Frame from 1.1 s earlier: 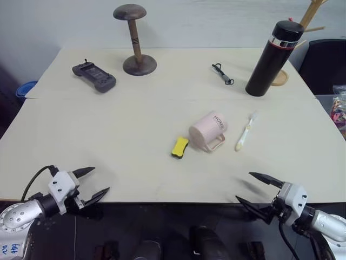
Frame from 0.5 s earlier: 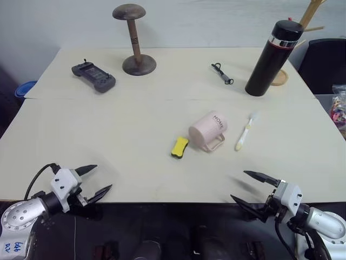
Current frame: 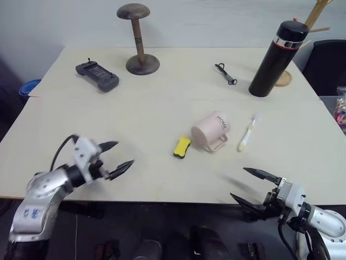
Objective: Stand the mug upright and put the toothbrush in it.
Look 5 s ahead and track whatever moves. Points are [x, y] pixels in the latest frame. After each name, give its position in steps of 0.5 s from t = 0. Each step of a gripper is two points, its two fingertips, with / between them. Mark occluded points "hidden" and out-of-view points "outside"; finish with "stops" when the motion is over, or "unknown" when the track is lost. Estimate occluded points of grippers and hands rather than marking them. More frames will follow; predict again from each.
yellow and black sponge eraser: [182, 147] [184, 147] [153, 133] [75, 142] [58, 149] [53, 152] [49, 154] [47, 156] [50, 154] [56, 150] [56, 150]
pink mug: [211, 131] [210, 131] [207, 130] [210, 130] [208, 130] [204, 128] [187, 122] [168, 124] [166, 134] [170, 134] [171, 134]
white and yellow toothbrush: [249, 133] [248, 132] [245, 130] [247, 131] [246, 130] [243, 127] [238, 126] [236, 125] [240, 127] [245, 129] [246, 129]
left gripper: [118, 142]/[135, 160] [184, 142]/[195, 157] [152, 132]/[159, 136] [75, 136]/[90, 143] [97, 142]/[110, 160] [124, 143]/[134, 167] [124, 146]/[135, 169] [120, 148]/[132, 170] [119, 149]/[130, 170] [122, 151]/[132, 173] [134, 149]/[143, 175]
right gripper: [243, 168]/[230, 193] [235, 153]/[220, 179] [232, 148]/[216, 174] [228, 148]/[213, 171] [229, 144]/[213, 154] [217, 139]/[208, 142] [199, 123]/[196, 125] [189, 113]/[182, 119] [224, 132]/[209, 145] [270, 145]/[254, 158] [248, 134]/[243, 139]

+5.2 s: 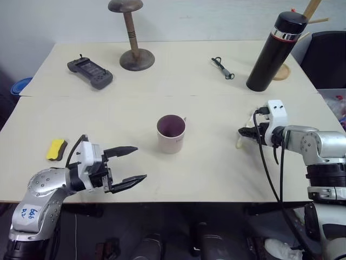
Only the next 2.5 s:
yellow and black sponge eraser: [56, 149] [55, 150] [56, 150] [56, 149] [51, 153] [47, 155]
pink mug: [171, 134] [170, 133] [171, 133] [171, 133] [166, 134] [163, 134]
white and yellow toothbrush: [246, 128] [243, 127] [244, 128] [248, 128] [201, 94] [164, 100]
left gripper: [138, 148]/[147, 175] [135, 147]/[145, 172] [137, 143]/[147, 169] [139, 141]/[150, 168] [130, 141]/[143, 164] [120, 138]/[136, 158]
right gripper: [239, 129]/[238, 131] [236, 128]/[235, 130] [239, 124]/[238, 126] [244, 126]/[243, 128] [203, 99]/[198, 102] [169, 91]/[161, 101]

